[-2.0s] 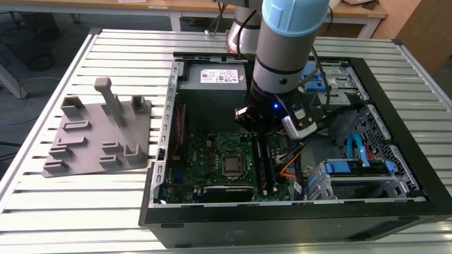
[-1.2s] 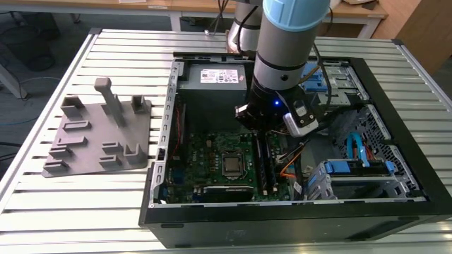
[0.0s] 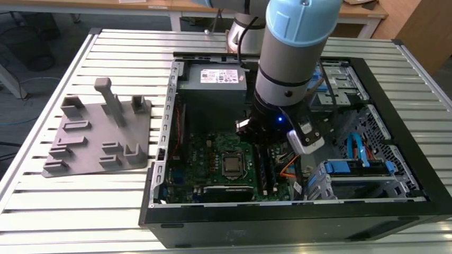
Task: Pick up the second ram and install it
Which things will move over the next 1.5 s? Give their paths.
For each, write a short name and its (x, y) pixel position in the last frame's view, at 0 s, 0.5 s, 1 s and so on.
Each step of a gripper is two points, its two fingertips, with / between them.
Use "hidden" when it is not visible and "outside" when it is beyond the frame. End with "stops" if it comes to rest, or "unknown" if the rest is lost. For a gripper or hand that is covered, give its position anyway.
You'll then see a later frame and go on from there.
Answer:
gripper: (262, 152)/(262, 152) (263, 160)/(263, 160) (264, 167)/(264, 167) (264, 168)/(263, 168)

